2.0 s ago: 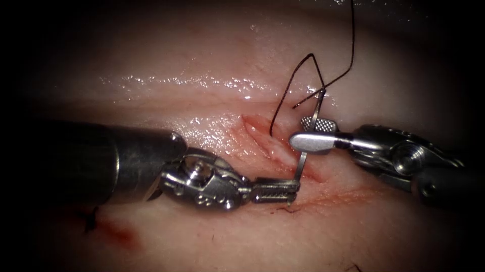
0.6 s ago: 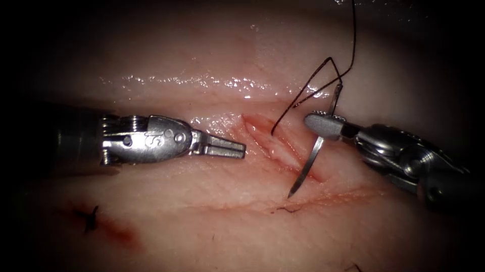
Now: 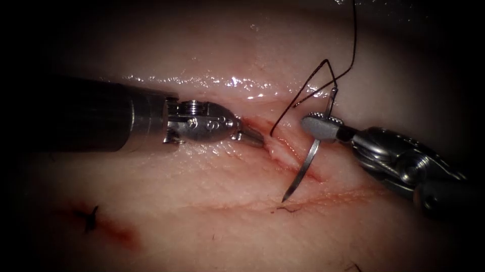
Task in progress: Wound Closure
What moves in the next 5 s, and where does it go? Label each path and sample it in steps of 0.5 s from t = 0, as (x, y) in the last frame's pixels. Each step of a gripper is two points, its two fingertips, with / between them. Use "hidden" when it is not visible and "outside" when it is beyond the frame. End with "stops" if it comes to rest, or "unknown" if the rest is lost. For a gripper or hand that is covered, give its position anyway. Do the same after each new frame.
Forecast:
curved suture needle: (314, 147) (298, 154) (294, 128) (277, 130) (277, 132) (282, 131) (282, 130) (273, 131) (266, 133) (262, 137) (258, 139)
black suture thread: (318, 85) (309, 88) (308, 89) (300, 94) (301, 95) (303, 94) (303, 94) (301, 94) stops
left gripper: (264, 138)/(262, 145) (264, 138)/(261, 144) (257, 151)/(252, 158) (256, 153)/(242, 163) (248, 132)/(238, 147) (236, 149)/(232, 161) (228, 178)/(227, 186) (227, 185)/(225, 193) (223, 185)/(221, 193) (219, 186)/(216, 193) (217, 188)/(214, 194)
right gripper: (302, 123)/(307, 117) (284, 126)/(293, 119) (288, 94)/(296, 88) (276, 92)/(288, 86) (273, 96)/(285, 90) (275, 100)/(286, 93) (272, 100)/(284, 93) (263, 100)/(275, 92) (260, 101)/(271, 93) (256, 105)/(267, 98) (253, 106)/(264, 100)

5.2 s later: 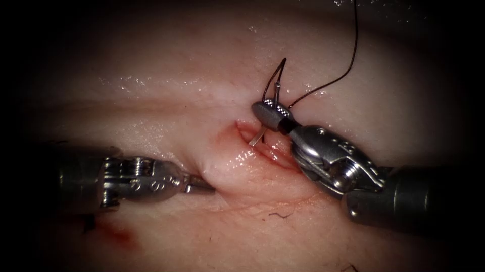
curved suture needle: (257, 139) (246, 144) (240, 146) (233, 149) (220, 158) (244, 143) (252, 136) (258, 137) (265, 139) (224, 167) (184, 189)
black suture thread: (297, 95) (292, 100) (290, 104) (287, 108) (298, 92) (303, 85) (303, 83) (305, 83) (307, 82) (307, 102) (311, 96)
left gripper: (216, 189)/(214, 194) (210, 196)/(208, 199) (207, 197)/(205, 202) (204, 200)/(202, 205) (206, 184)/(203, 192) (197, 164)/(195, 173) (200, 144)/(196, 158) (212, 145)/(207, 159) (226, 151)/(221, 163) (205, 161)/(197, 173) (168, 170)/(159, 184)
right gripper: (253, 107)/(264, 100) (240, 114)/(249, 110) (233, 119)/(239, 116) (225, 123)/(230, 121) (197, 120)/(201, 118) (265, 98)/(263, 102) (294, 98)/(289, 102) (300, 105)/(295, 106) (305, 111)/(299, 111) (307, 117)/(302, 115) (296, 140)/(298, 134)

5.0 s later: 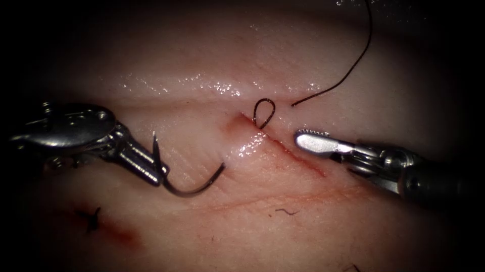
curved suture needle: (184, 189) (158, 202) (154, 221) (155, 229) (140, 217) (147, 207) (152, 205) (155, 195) (162, 160) (138, 196) (98, 174)
black suture thread: (311, 96) (333, 86) (328, 86) (325, 86) (312, 95) (307, 95) (306, 95) (294, 101) (244, 132) (226, 159) (212, 161)
left gripper: (168, 170)/(159, 184) (128, 186)/(117, 202) (108, 211)/(95, 229) (104, 228)/(90, 248) (109, 207)/(95, 230) (109, 202)/(96, 224) (113, 201)/(100, 223) (119, 192)/(109, 214) (136, 159)/(131, 179) (110, 199)/(108, 220) (65, 178)/(66, 198)
right gripper: (296, 140)/(298, 134) (289, 177)/(292, 138) (249, 180)/(258, 134) (219, 175)/(230, 138) (224, 174)/(231, 152) (238, 178)/(254, 142) (230, 167)/(241, 144) (217, 161)/(221, 155) (201, 196)/(205, 190) (176, 245)/(189, 201) (205, 213)/(220, 162)

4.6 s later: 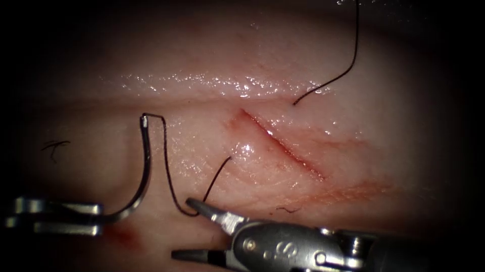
curved suture needle: (131, 204) (89, 166) (98, 163) (107, 159) (110, 152) (103, 135) (88, 112) (90, 104) (95, 100) hidden hidden
black suture thread: (224, 163) (209, 160) (214, 167) (219, 174) (208, 196) (190, 204) (171, 198) (181, 202) (198, 209) (199, 206) (191, 198)
left gripper: (102, 209)/(101, 230) (56, 171)/(58, 190) (68, 169)/(70, 188) (80, 168)/(82, 186) (84, 160)/(86, 178) (76, 144)/(78, 162) (60, 123)/(63, 140) (62, 115)/(65, 132) (69, 109)/(72, 127) outside outside
right gripper: (172, 255)/(187, 201) (213, 202)/(228, 152) (211, 224)/(221, 193) (209, 246)/(214, 234) (202, 265)/(213, 233) (203, 239)/(215, 201) (211, 183)/(218, 156) outside outside outside outside

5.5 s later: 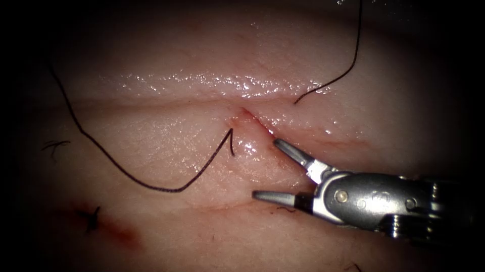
curved suture needle: hidden hidden hidden hidden (116, 91) (119, 91) (123, 92) (128, 93) (131, 94) stops
black suture thread: (182, 189) (179, 176) (176, 191) (184, 210) (200, 220) (206, 222) (206, 219) (205, 216) (210, 217) (210, 218) (196, 209)
left gripper: outside outside outside outside (96, 102)/(100, 116) (99, 103)/(103, 117) (104, 105)/(108, 119) (109, 107)/(112, 121) (111, 108)/(115, 122) stops
right gripper: (253, 195)/(274, 141) (230, 184)/(251, 136) (225, 169)/(236, 147) outside outside outside outside (224, 160)/(227, 153) (213, 202)/(216, 195) (192, 265)/(195, 257) outside

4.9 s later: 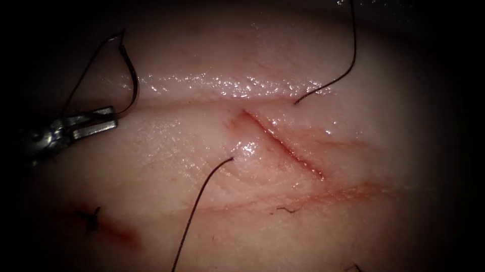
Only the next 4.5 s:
black suture thread: (194, 210) (205, 204) (212, 207) (213, 212) (211, 217) (210, 206) (211, 204) (212, 207) (211, 209) (203, 208)
right gripper: outside (219, 235)/(232, 181) (224, 182)/(230, 161) outside outside (180, 271)/(189, 240) (213, 193)/(225, 142) (195, 231)/(202, 203) (182, 260)/(186, 245) (189, 254)/(198, 211)

